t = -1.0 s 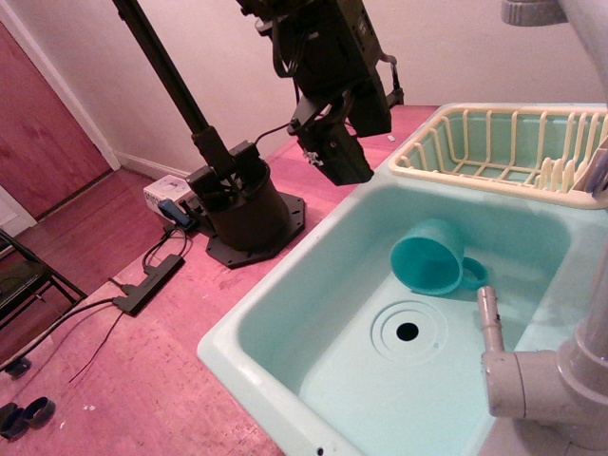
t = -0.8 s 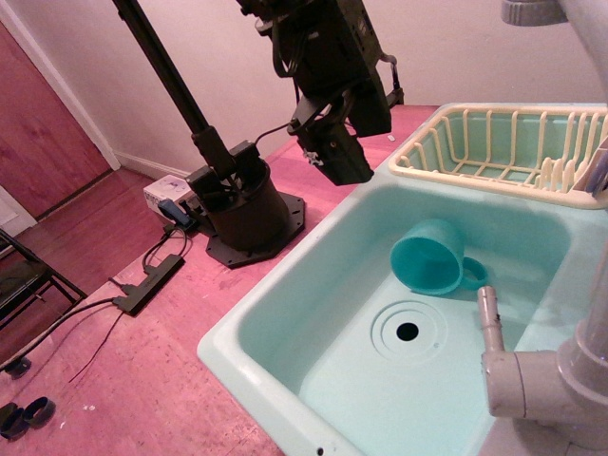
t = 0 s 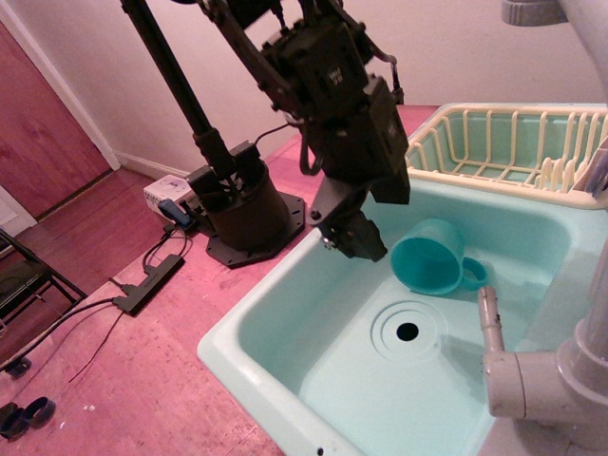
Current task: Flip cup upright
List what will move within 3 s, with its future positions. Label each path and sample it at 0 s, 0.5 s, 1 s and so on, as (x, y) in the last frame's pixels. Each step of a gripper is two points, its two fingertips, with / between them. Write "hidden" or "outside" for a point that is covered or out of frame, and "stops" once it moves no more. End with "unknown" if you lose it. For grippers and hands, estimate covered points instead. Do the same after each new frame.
teal plastic cup: (433, 257) (433, 257) (433, 257) (430, 286) (388, 358) (364, 398) (353, 386)
black robot gripper: (377, 256)/(398, 201) (401, 270)/(418, 218) (434, 267)/(445, 219) (438, 291)/(443, 257) (385, 345)/(381, 324) (361, 385)/(357, 356) (349, 400)/(342, 343)

